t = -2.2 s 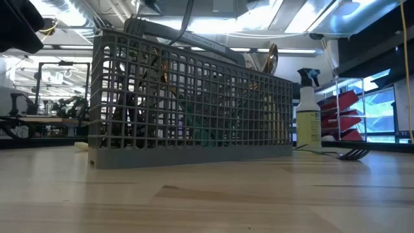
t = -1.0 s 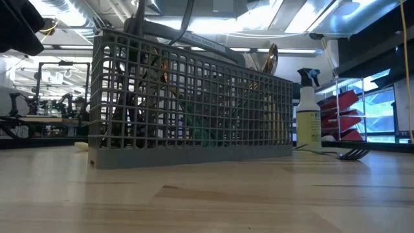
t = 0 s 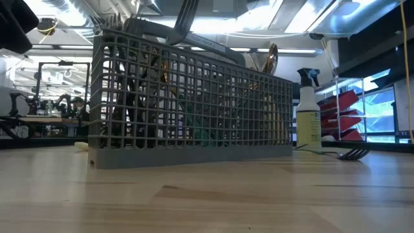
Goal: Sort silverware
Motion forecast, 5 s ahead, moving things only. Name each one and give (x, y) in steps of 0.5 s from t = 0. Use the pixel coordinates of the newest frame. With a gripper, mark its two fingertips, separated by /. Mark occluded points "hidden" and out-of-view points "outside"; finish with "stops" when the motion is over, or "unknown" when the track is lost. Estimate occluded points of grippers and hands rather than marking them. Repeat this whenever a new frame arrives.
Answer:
silver fork: (342, 154) (342, 154) (342, 154) (342, 154) (347, 151) (370, 138) hidden hidden (128, 31) (116, 69) (121, 70)
robot's left gripper: (28, 48)/(3, 29) (33, 45)/(9, 28) (40, 44)/(18, 28) (39, 43)/(16, 28) (38, 44)/(15, 28) (33, 43)/(8, 26) (34, 42)/(8, 26) (34, 42)/(9, 26) (34, 42)/(9, 25) (33, 40)/(8, 23) (37, 40)/(12, 23)
robot's right gripper: outside (348, 64)/(329, 66) (347, 139)/(323, 131) (340, 150)/(324, 146) (340, 161)/(331, 160) (372, 141)/(371, 141) outside outside outside outside outside/(275, 8)

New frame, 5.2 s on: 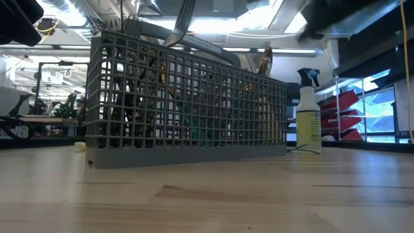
gray cutlery basket: (185, 99) (185, 99) (181, 99) (177, 98) stops
silver fork: (125, 82) (125, 82) (121, 81) (115, 80) stops
silver fork: (122, 71) (122, 71) (119, 71) (113, 70) (109, 69) stops
gold spoon with green handle: (290, 150) (290, 150) (290, 150) (288, 150) (332, 136) (342, 89) (310, 20) (228, 9) (186, 29) (178, 56) (173, 78)
silver fork: (277, 150) (277, 150) hidden (272, 150) (306, 151) (320, 151) stops
robot's left gripper: (38, 40)/(14, 23) (46, 39)/(25, 24) (41, 38)/(19, 22) (42, 38)/(20, 22) (41, 37)/(19, 21) (42, 38)/(20, 21) (44, 38)/(23, 22) (42, 37)/(20, 21) stops
robot's right gripper: (312, 34)/(296, 43) (294, 118)/(292, 116) (278, 153)/(276, 151) (278, 158)/(278, 157) (324, 139)/(324, 139) (353, 104)/(353, 104) (284, 4)/(284, 4) outside (174, 16)/(174, 16) (167, 24)/(174, 32) outside

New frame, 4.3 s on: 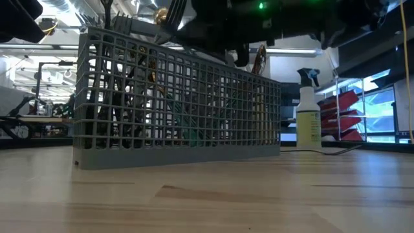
gold spoon with green handle: (180, 47) (175, 70) (171, 83) stops
silver fork: (320, 151) (320, 151) (320, 151) (320, 151) (327, 141) (334, 130) (340, 121) hidden hidden hidden (138, 4)
robot's left gripper: (42, 36)/(20, 20) (41, 36)/(18, 20) (42, 36)/(19, 20) (53, 38)/(34, 23) (52, 38)/(34, 24) (52, 39)/(34, 24) (50, 39)/(31, 24) (50, 39)/(31, 24) (53, 39)/(35, 24) (46, 38)/(26, 22) (28, 69)/(9, 58)
robot's right gripper: (175, 36)/(176, 37) outside (290, 33)/(289, 38) (327, 125)/(324, 123) (305, 147)/(304, 146) (308, 158)/(308, 158) (346, 109)/(346, 109) (297, 37)/(297, 37) outside outside outside

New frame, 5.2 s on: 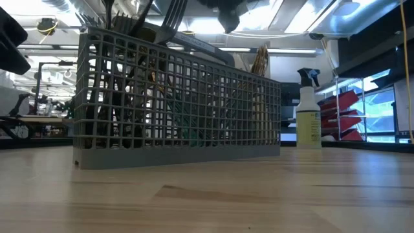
gray cutlery basket: (175, 98) (175, 98) (175, 98) (175, 98) (175, 98) (204, 97) (225, 96) (229, 96) stops
silver fork: (112, 80) (112, 80) (112, 80) (112, 80) (112, 80) (166, 77) (201, 76) (207, 76) stops
silver fork: (109, 69) (109, 69) (109, 69) (109, 69) (109, 69) (176, 68) (228, 67) (237, 67) stops
gold spoon with green handle: (171, 83) (171, 83) (171, 83) (171, 83) (171, 83) (204, 83) hidden hidden hidden hidden hidden
silver fork: (144, 16) (136, 56) (134, 77) (134, 77) (134, 77) (179, 75) (214, 74) (220, 74) stops
robot's left gripper: (26, 68)/(5, 57) (30, 67)/(11, 56) (36, 65)/(19, 54) (52, 95)/(50, 93) (85, 141)/(89, 142) (149, 141)/(155, 138) (186, 136)/(192, 135) (140, 103)/(140, 104) (123, 123)/(118, 124) (122, 127)/(114, 129) (116, 142)/(109, 145)
robot's right gripper: outside outside outside outside outside (337, 107)/(337, 107) (342, 110)/(342, 110) (379, 117)/(379, 117) (405, 115)/(405, 115) (399, 114)/(399, 114) (399, 114)/(399, 114)

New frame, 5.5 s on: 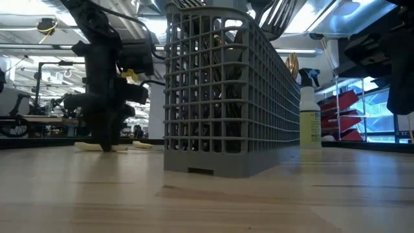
knife with cream handle: (110, 148) (106, 148) (102, 123) (78, 152) (78, 152) (79, 153) (80, 153) (74, 153) (69, 153) (69, 153) (68, 146)
robot's left gripper: (113, 153)/(108, 154) (110, 149)/(108, 150) (117, 90)/(117, 89) (121, 58)/(121, 57) (107, 102)/(107, 92) (92, 118)/(93, 114) (75, 146)/(79, 148) (66, 142)/(68, 145) (64, 132)/(67, 135) (58, 151)/(63, 161) (66, 157)/(69, 163)
robot's right gripper: (397, 114)/(397, 114) (395, 114)/(395, 114) outside outside outside (406, 75)/(406, 75) (406, 75)/(406, 75) (402, 75)/(402, 75) (399, 73)/(399, 73) (398, 69)/(398, 69) (398, 69)/(398, 69)

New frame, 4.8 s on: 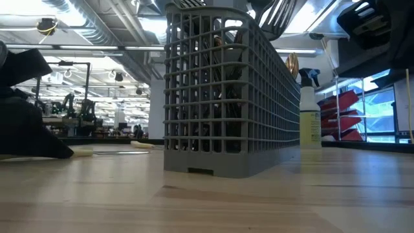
knife with cream handle: (69, 153) (68, 135) (68, 118) (78, 80) (103, 13) hidden hidden hidden hidden hidden hidden
robot's left gripper: (65, 152)/(71, 161) (65, 160)/(67, 162) (66, 139)/(68, 140) (85, 81)/(87, 79) (113, 13)/(115, 10) outside outside (281, 16)/(284, 14) (283, 24)/(286, 22) (280, 37)/(282, 36) (278, 39)/(280, 37)
robot's right gripper: (398, 68)/(398, 68) (398, 69)/(397, 69) (397, 69)/(397, 69) (397, 55)/(397, 55) outside outside outside (330, 5)/(330, 5) (330, 43)/(330, 43) (329, 92)/(329, 92) (311, 67)/(311, 67)

